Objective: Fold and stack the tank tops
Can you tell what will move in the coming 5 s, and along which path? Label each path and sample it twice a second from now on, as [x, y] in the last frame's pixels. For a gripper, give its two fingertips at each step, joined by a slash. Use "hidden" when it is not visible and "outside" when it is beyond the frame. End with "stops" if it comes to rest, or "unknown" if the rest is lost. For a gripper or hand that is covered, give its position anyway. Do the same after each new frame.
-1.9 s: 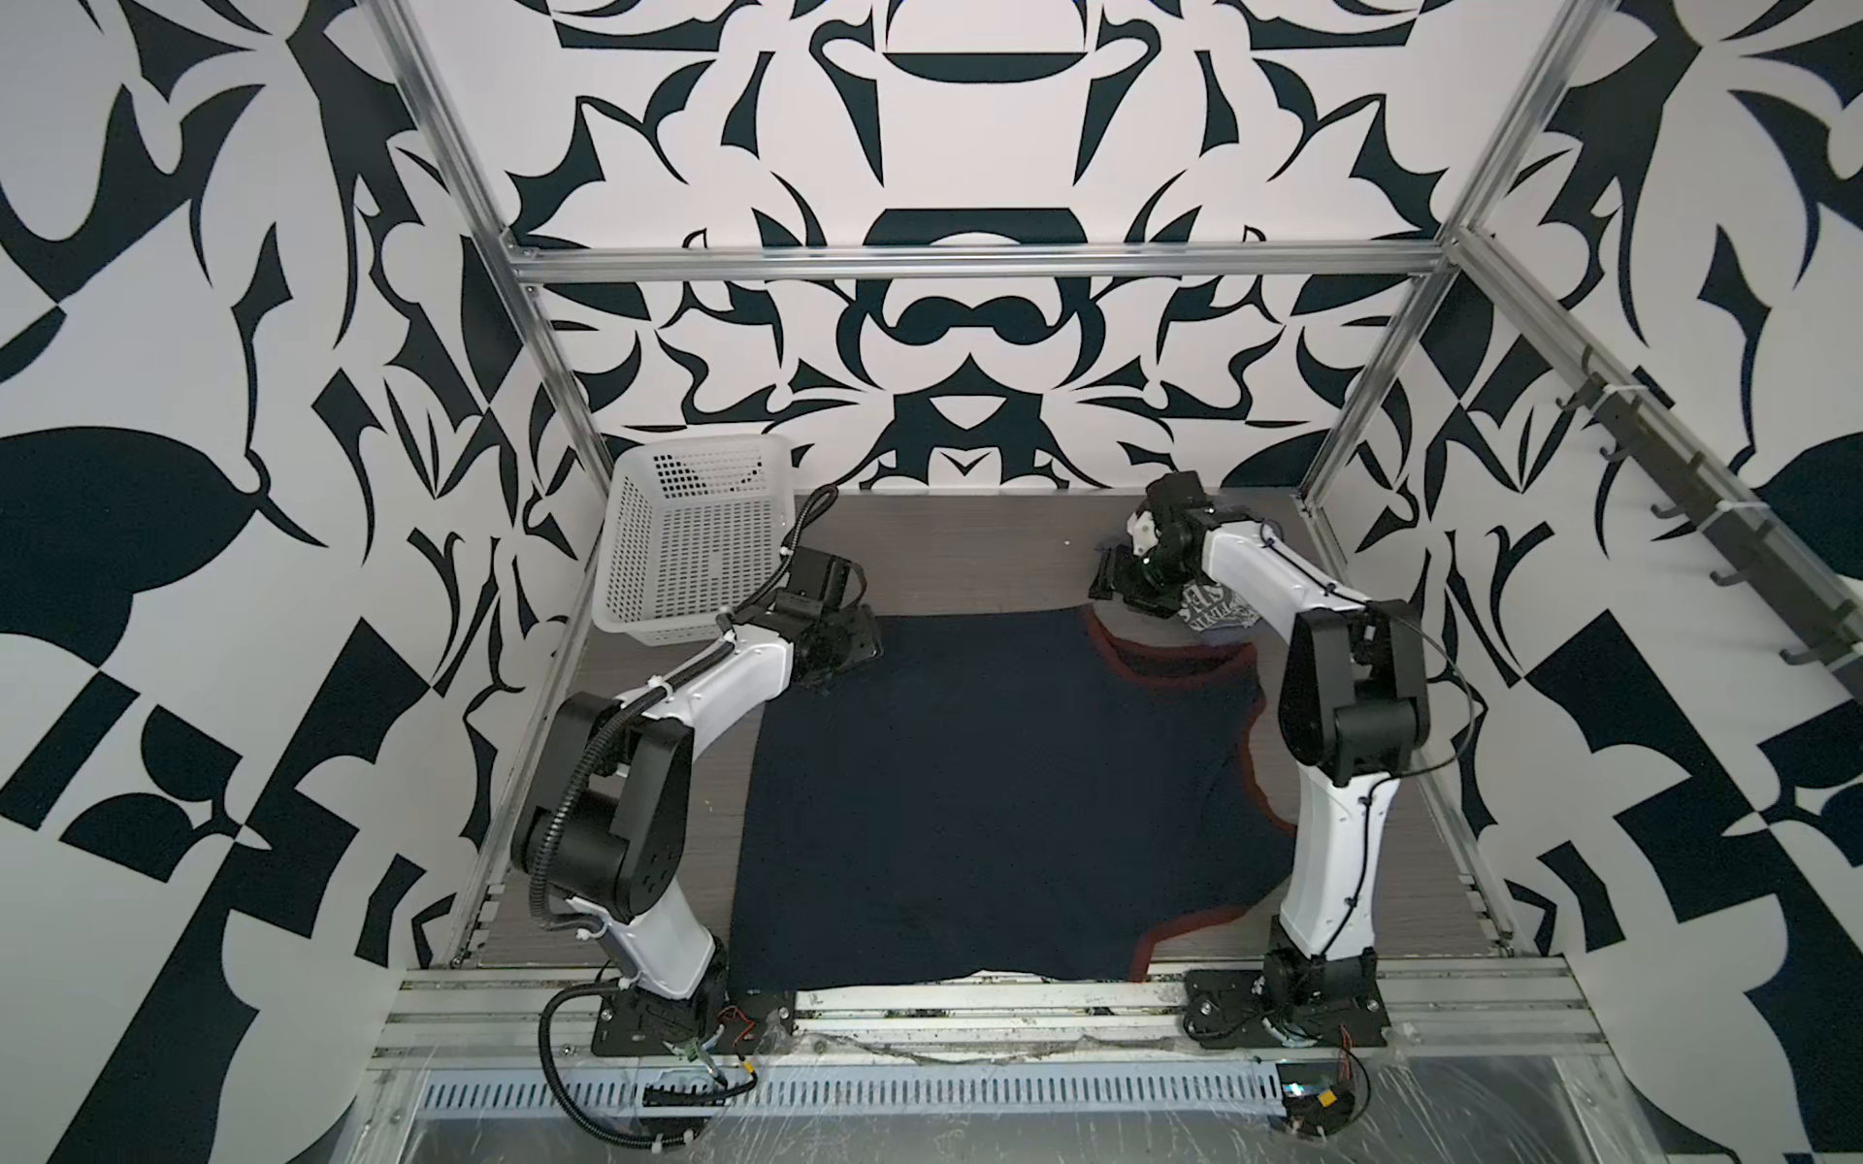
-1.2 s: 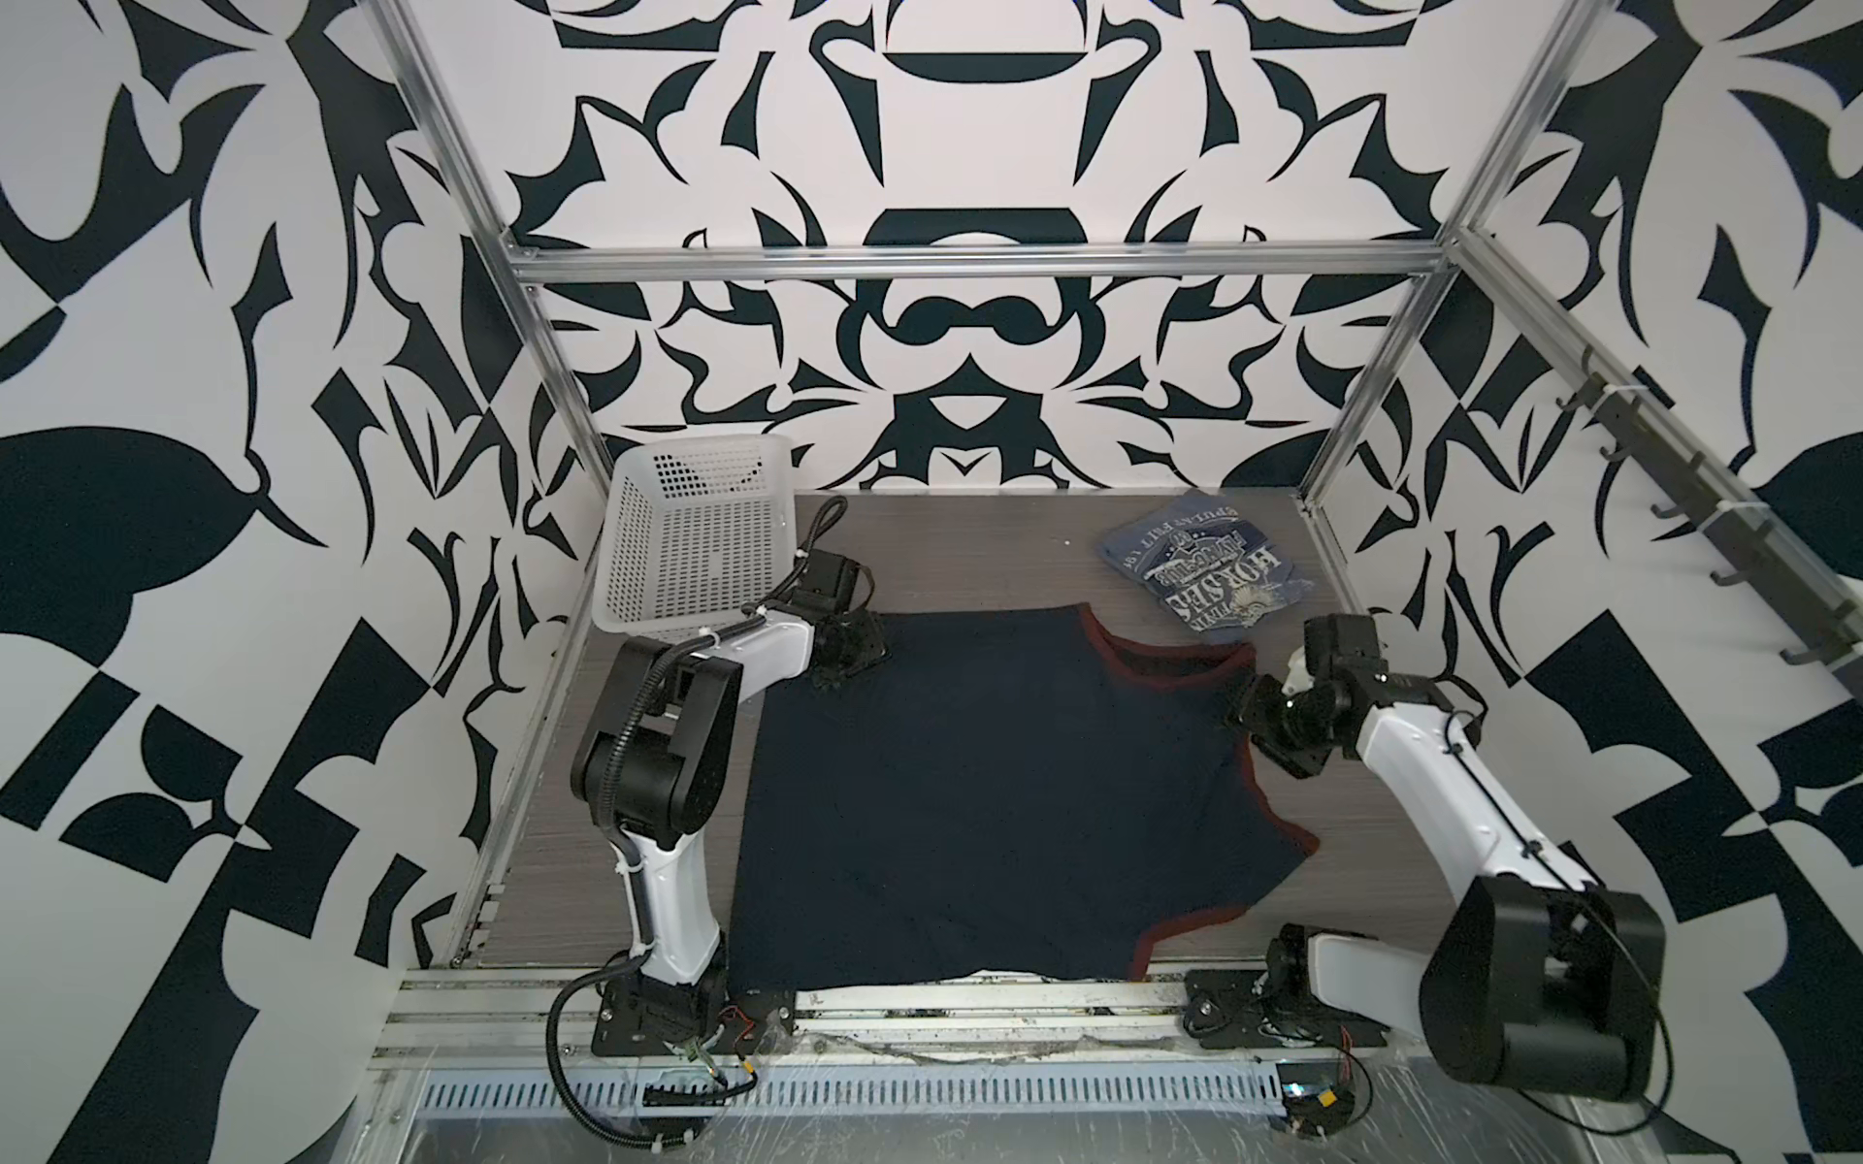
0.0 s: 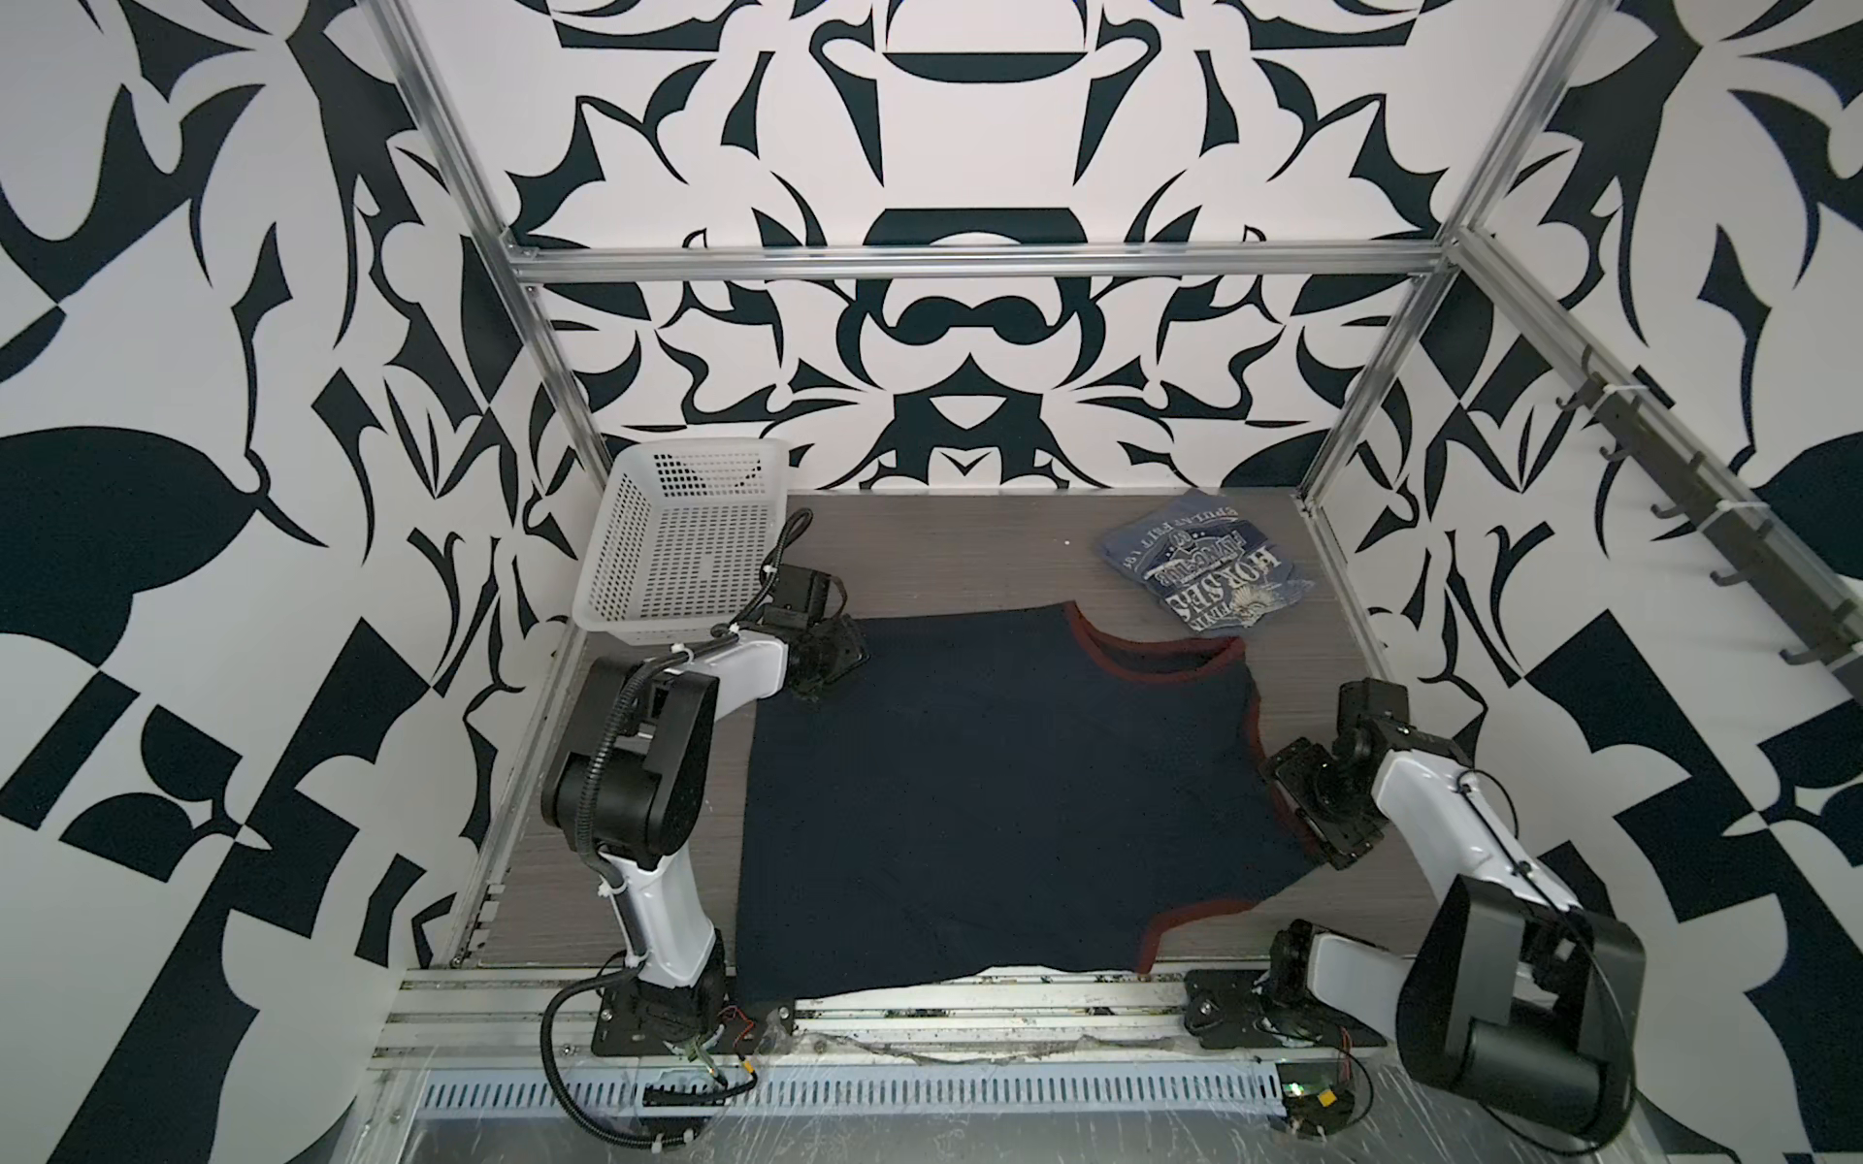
left gripper: [862, 658]/[812, 698] [913, 579]/[858, 608] [833, 579]/[788, 613] [833, 596]/[790, 621] [836, 610]/[801, 631] [818, 622]/[806, 628] [818, 640]/[806, 645] [816, 668]/[805, 674] [810, 746]/[794, 760] [836, 700]/[787, 746] [838, 709]/[791, 753]
right gripper: [1272, 768]/[1330, 856] [1250, 695]/[1306, 768] [1129, 646]/[1185, 681] [1079, 606]/[1127, 634] [1055, 593]/[1092, 611] [1064, 609]/[1076, 615] [1074, 635]/[1086, 641] [1085, 669]/[1097, 675] [1116, 730]/[1132, 740] [1224, 632]/[1267, 673] [1233, 660]/[1273, 705]

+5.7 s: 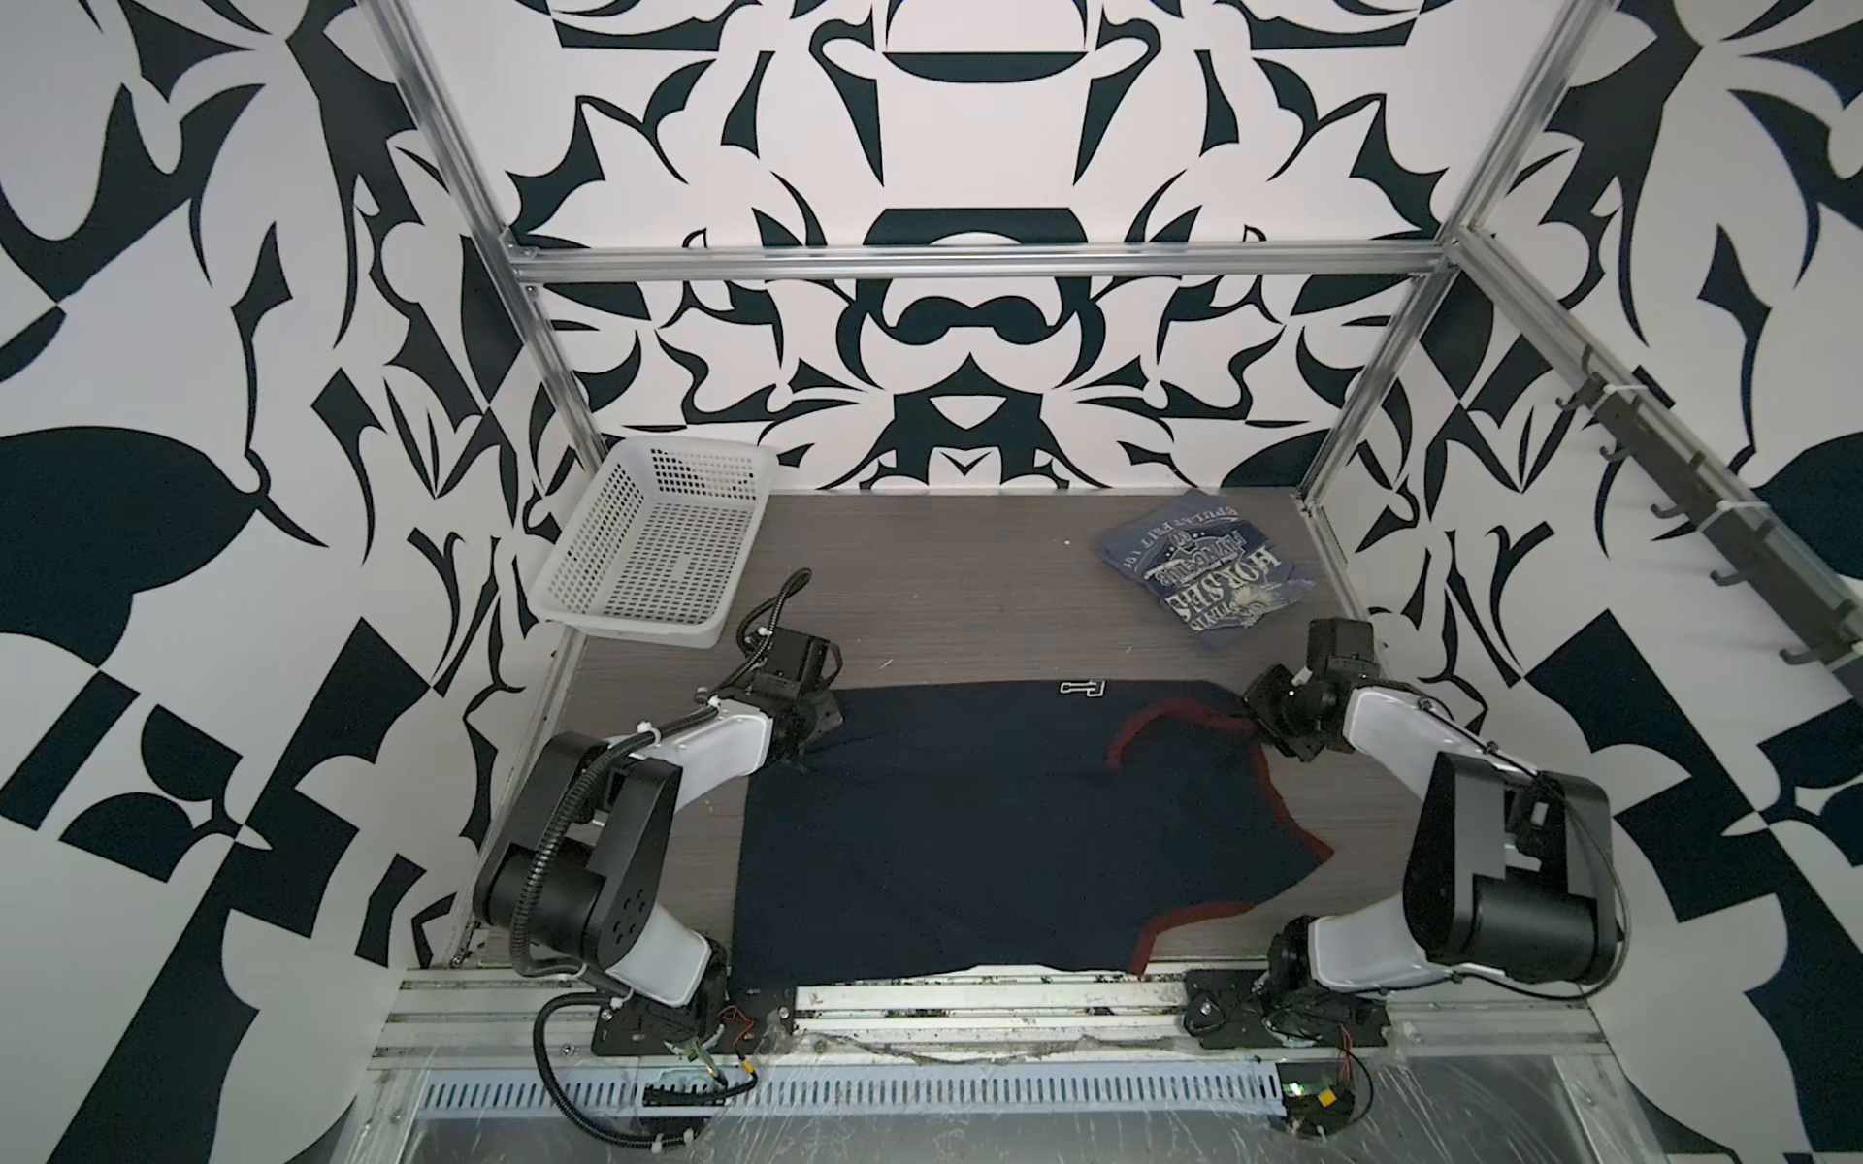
navy tank top with red trim: [1001, 826] [1001, 826] [1001, 826] [1007, 815] [1010, 806] [1010, 803] [1010, 803] [1010, 803] [1005, 781] stops
left gripper: [841, 722]/[798, 762] [841, 725]/[798, 762] [841, 725]/[798, 762] [841, 725]/[798, 762] [841, 725]/[798, 762] [844, 725]/[801, 762] [847, 730]/[801, 768] [870, 733]/[821, 765] [879, 686]/[828, 718] [857, 690]/[803, 728] [798, 777]/[745, 828]
right gripper: [1246, 701]/[1281, 751] [1258, 693]/[1295, 742] [1240, 698]/[1275, 748] [1249, 681]/[1261, 695] [1258, 623]/[1269, 637] [1252, 643]/[1275, 678] [1298, 617]/[1333, 669] [1083, 675]/[1121, 704] [1083, 657]/[1121, 682] [1084, 694]/[1120, 718] [1095, 805]/[1124, 834]

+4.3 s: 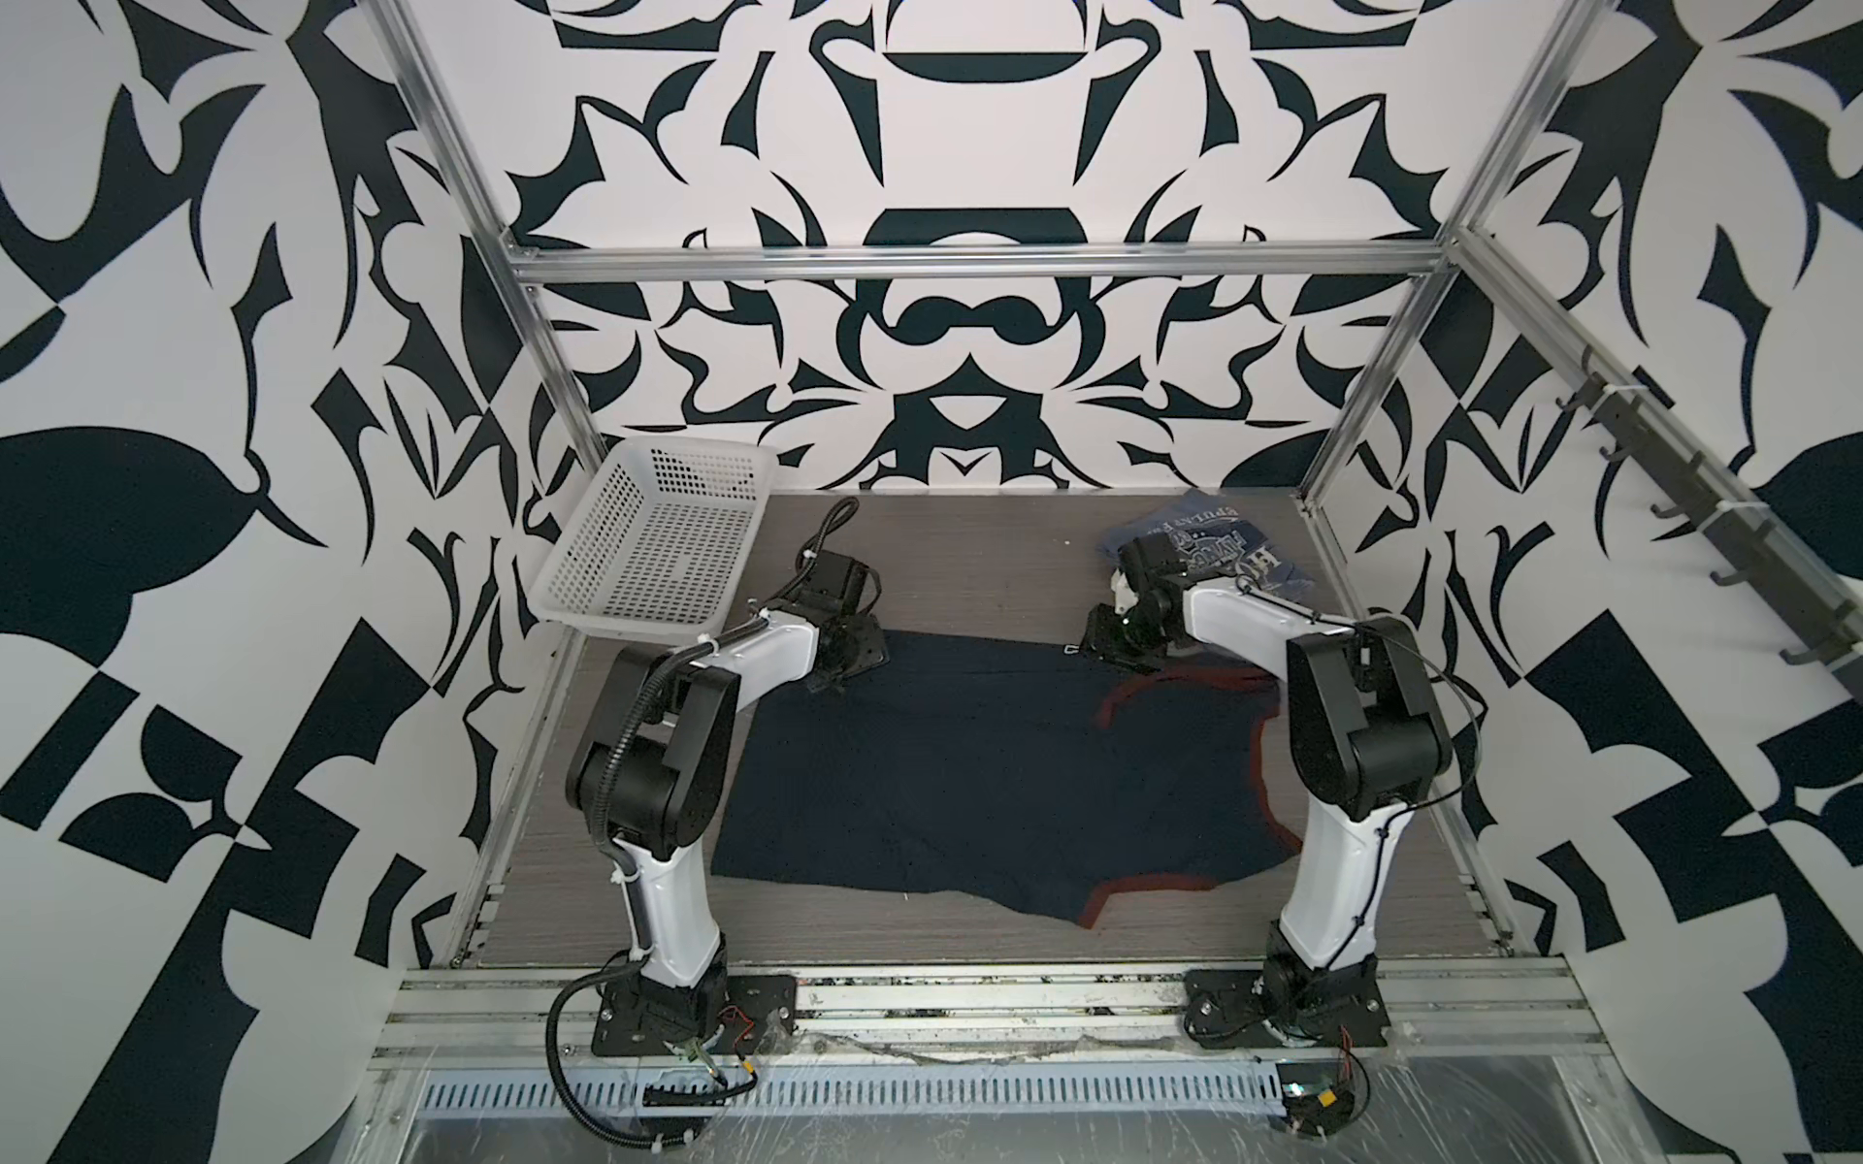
navy tank top with red trim: [1001, 768] [1001, 768] [1001, 768] [1001, 768] [1002, 767] [1017, 748] [1025, 733] stops
left gripper: [885, 658]/[833, 690] [815, 739]/[760, 786] [774, 826]/[726, 884] [774, 826]/[736, 882] [770, 842]/[758, 853] [789, 765]/[777, 776] [804, 690]/[792, 701] [812, 672]/[777, 713] [811, 676]/[772, 719] stops
right gripper: [1083, 646]/[1121, 669] [1086, 765]/[1118, 792] [1104, 861]/[1131, 893] [1077, 899]/[1106, 928] [1068, 905]/[1082, 914] [1099, 823]/[1113, 834] [1106, 745]/[1121, 754] [1089, 713]/[1132, 739] [1091, 744]/[1134, 772] [1085, 764]/[1127, 791] [1083, 782]/[1119, 806]

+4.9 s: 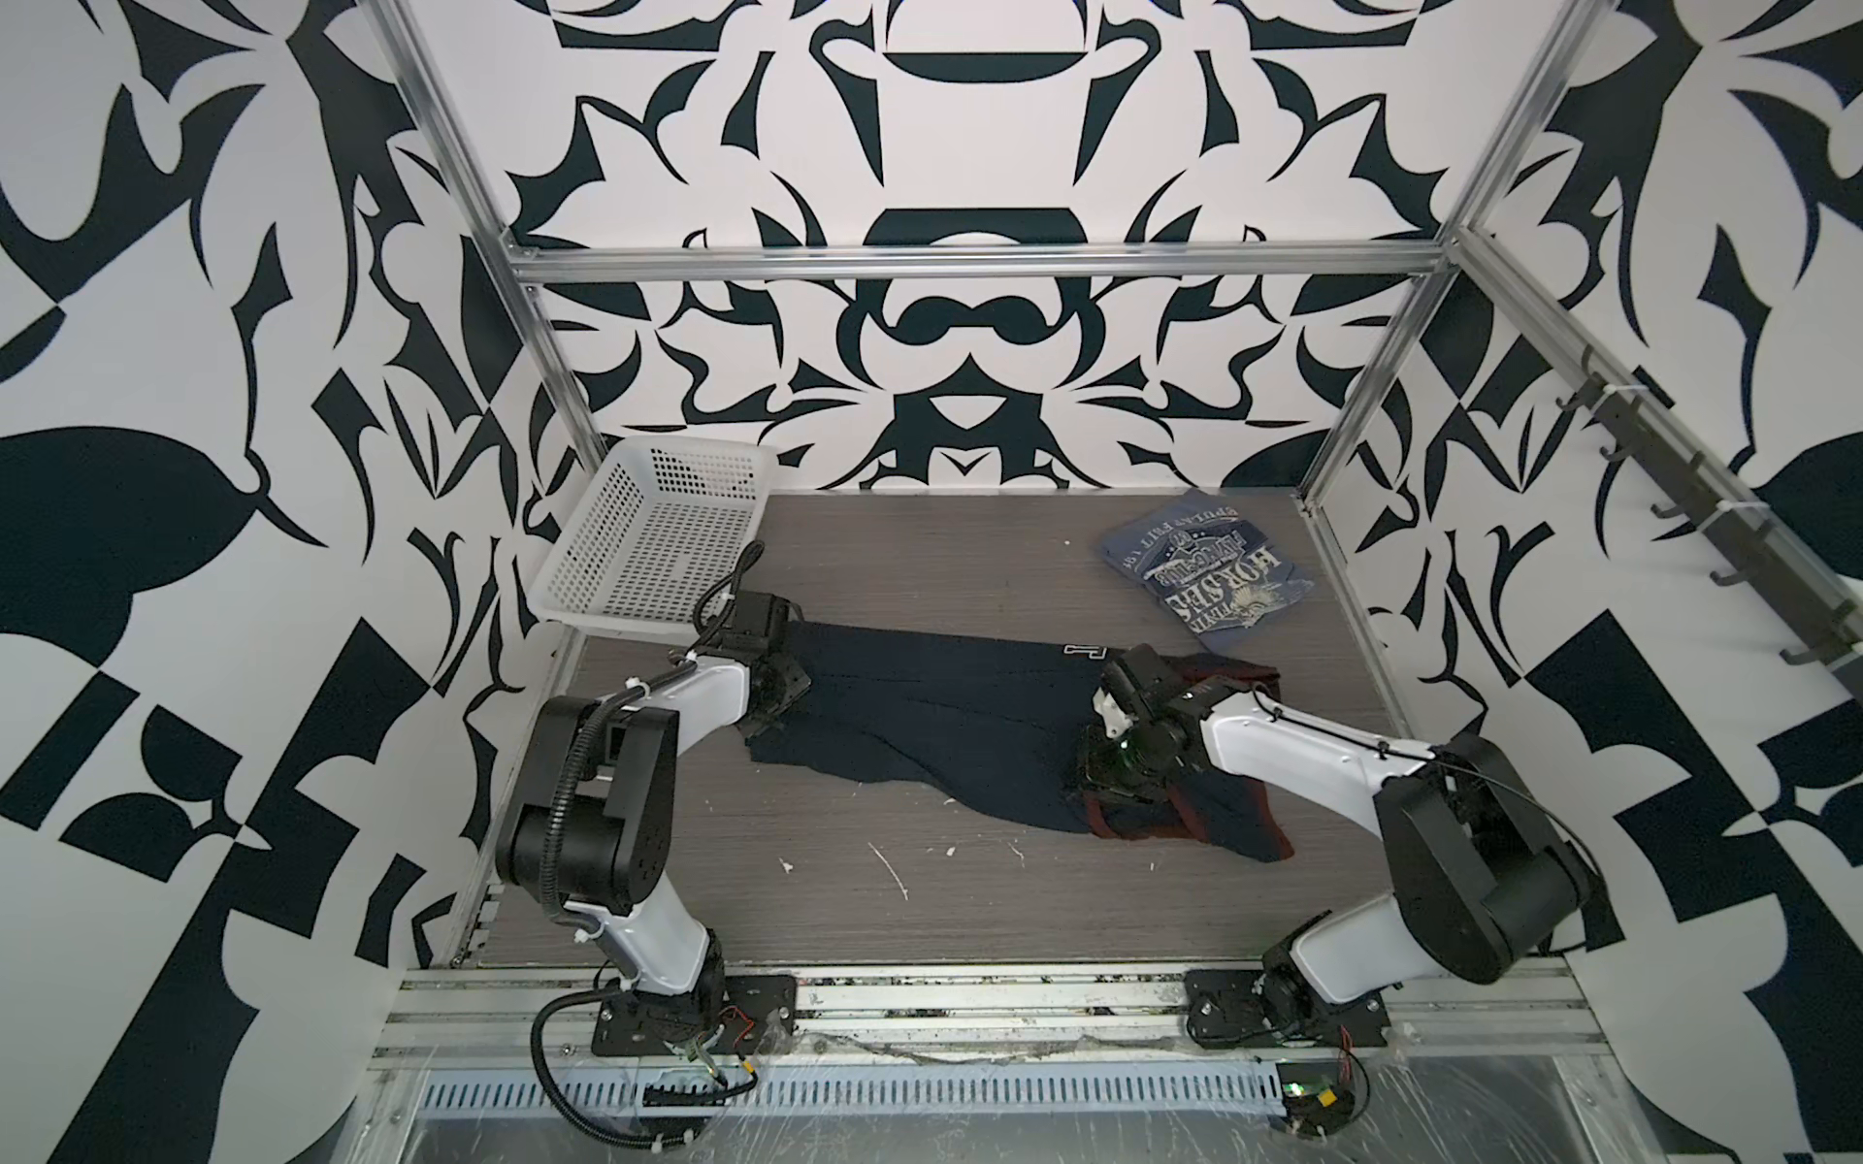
left gripper: [806, 687]/[763, 730] [806, 687]/[763, 730] [806, 687]/[763, 730] [799, 687]/[753, 730] [848, 698]/[796, 737] [867, 707]/[817, 744] [860, 705]/[812, 746] stops
right gripper: [1080, 780]/[1121, 806] [1095, 792]/[1113, 804] [1103, 748]/[1118, 757] [1106, 745]/[1125, 757] [1134, 777]/[1179, 804] [1165, 799]/[1202, 819] [1183, 754]/[1213, 772] [1198, 716]/[1231, 740] [1214, 753]/[1261, 800] [1217, 728]/[1261, 774] [1232, 738]/[1273, 784]

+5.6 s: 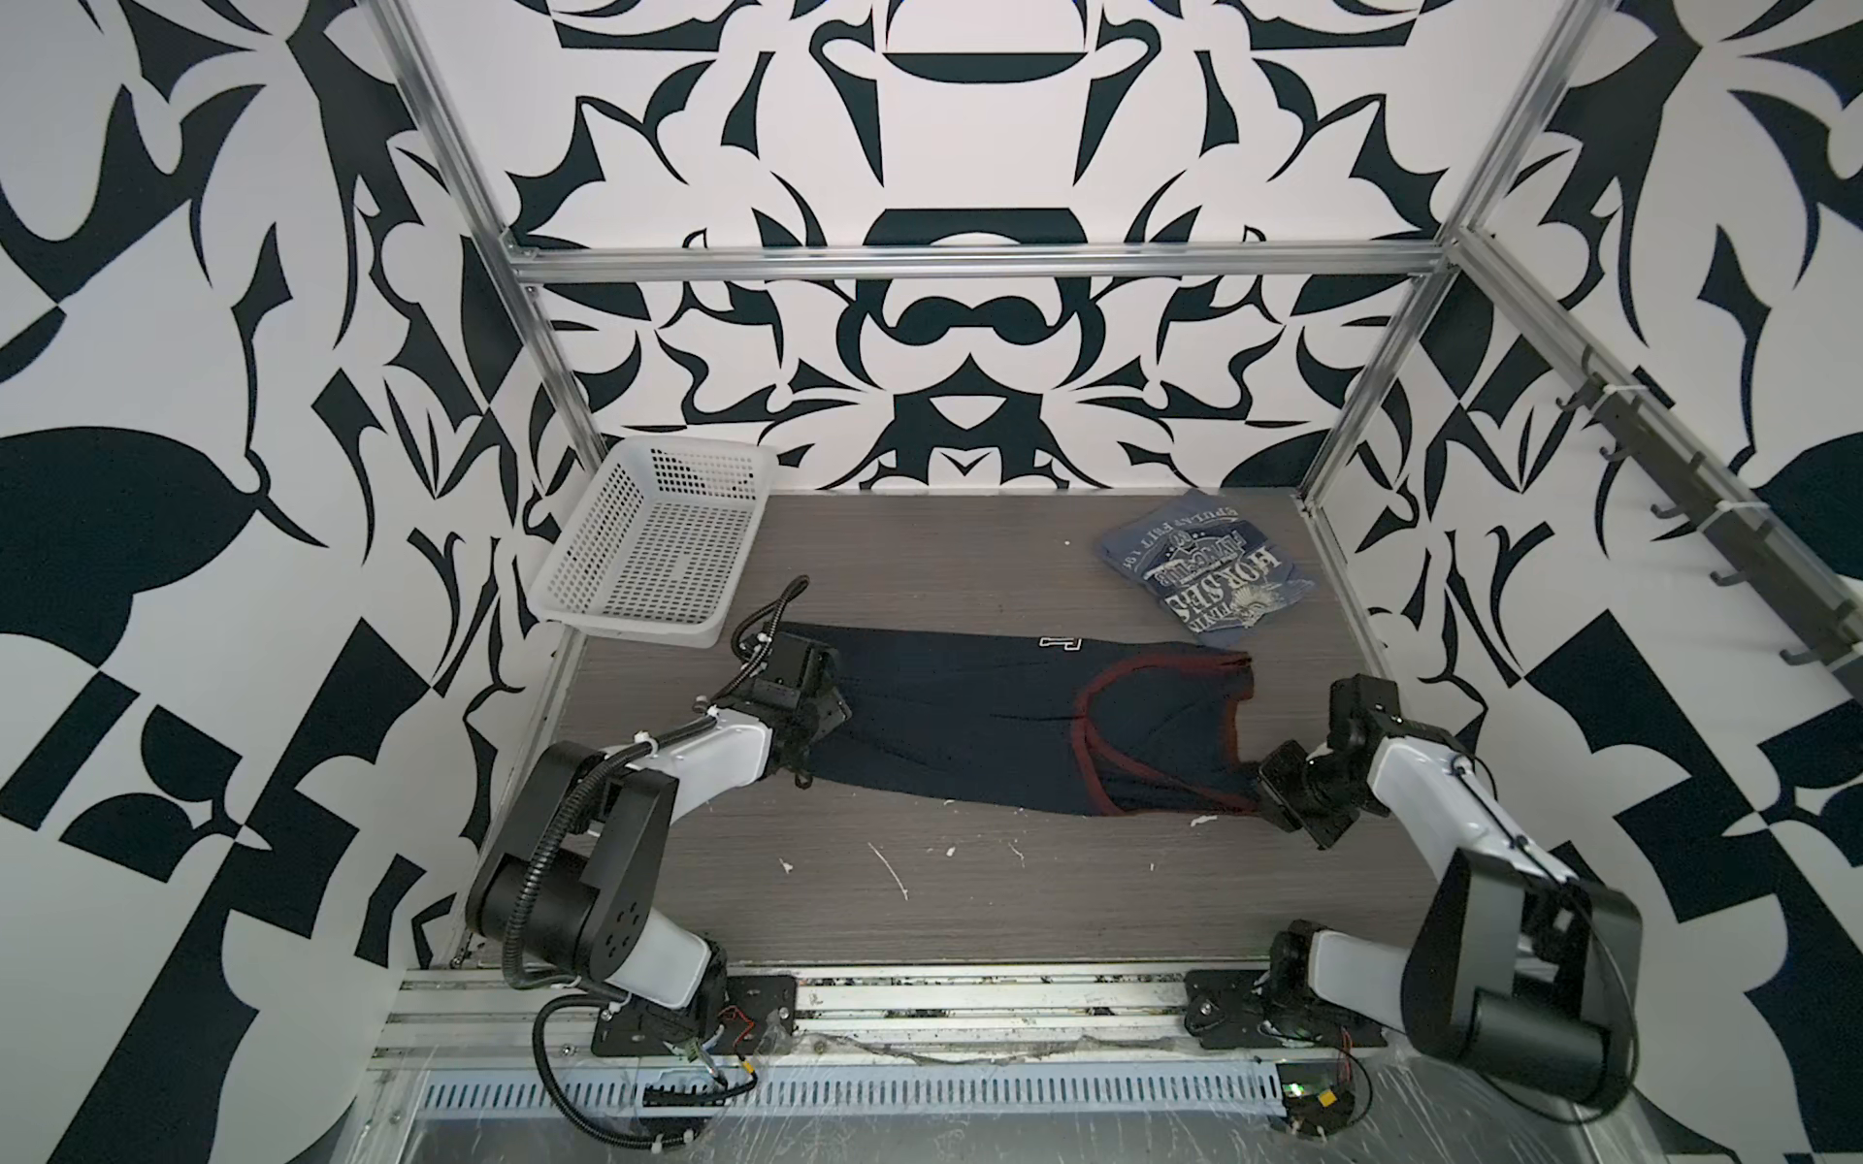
left gripper: [847, 716]/[804, 760] [847, 725]/[801, 765] [1039, 672]/[1022, 719] [1091, 701]/[1072, 745] [1121, 722]/[1100, 760] [1115, 695]/[1097, 733] [1107, 690]/[1093, 727] [1105, 689]/[1090, 726] [1103, 686]/[1089, 723] [1106, 677]/[1090, 716] [1089, 644]/[1076, 686]
right gripper: [1258, 777]/[1298, 826] [1261, 760]/[1301, 818] [1261, 739]/[1324, 803] [1259, 734]/[1326, 800] [1255, 730]/[1324, 800] [1202, 745]/[1272, 806] [1183, 741]/[1253, 795] [1186, 726]/[1250, 780] [1188, 707]/[1253, 761] [1196, 689]/[1264, 741] [1205, 683]/[1273, 736]

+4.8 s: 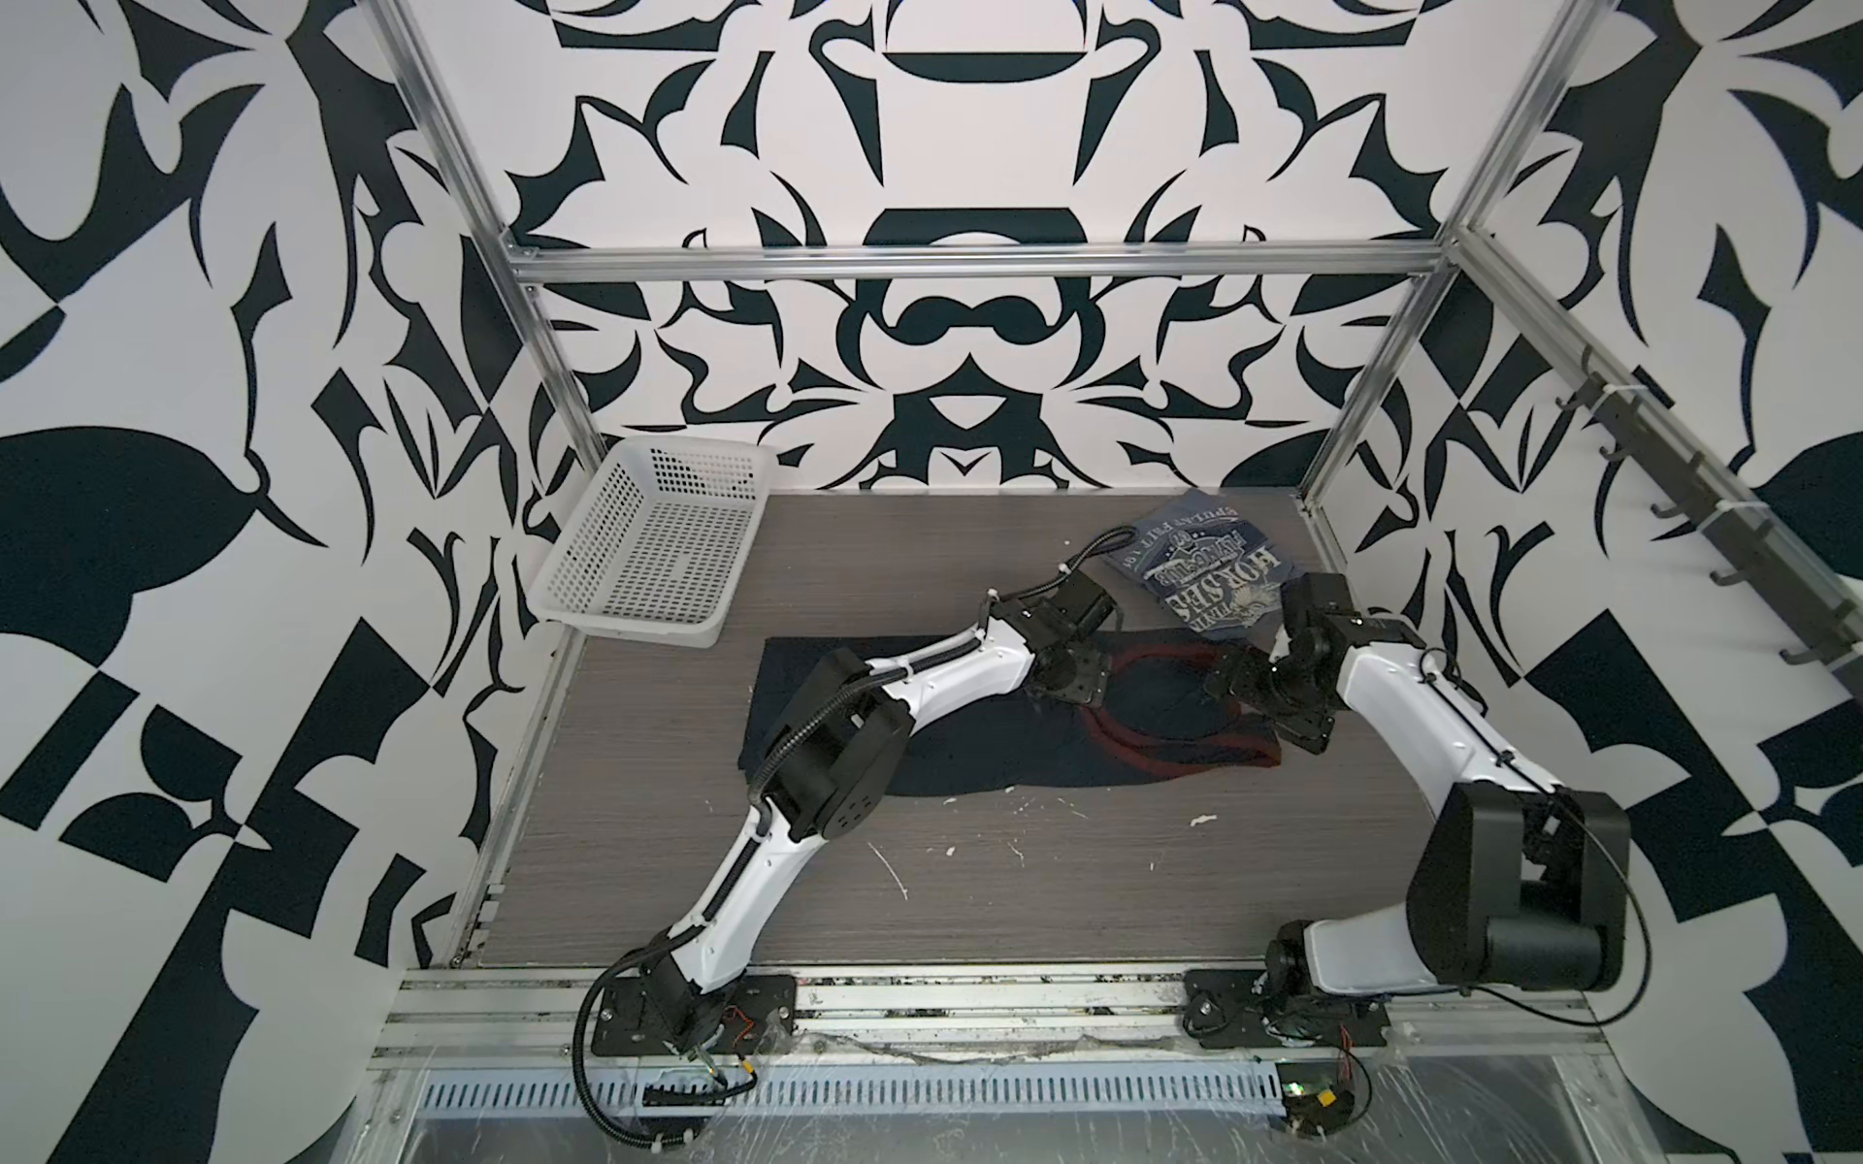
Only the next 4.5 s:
navy tank top with red trim: [1007, 710] [1007, 710] [1007, 710] [998, 716] [967, 739] [960, 747] [954, 753] [949, 757] [966, 759] [972, 762]
left gripper: [1109, 666]/[1092, 707] [1059, 611]/[1054, 655] [908, 634]/[905, 678] [882, 669]/[882, 704] [964, 797]/[958, 829] [947, 833]/[937, 865] [941, 841]/[931, 877] [943, 832]/[934, 873] [977, 888]/[961, 926] [993, 909]/[978, 951]
right gripper: [1208, 684]/[1278, 736] [1199, 681]/[1266, 736] [1156, 701]/[1223, 739] [1115, 681]/[1176, 710] [984, 646]/[1028, 661] [986, 598]/[1030, 615] [1009, 587]/[1052, 605] [1045, 599]/[1089, 620] [1028, 556]/[1060, 576] [1022, 517]/[1051, 537]

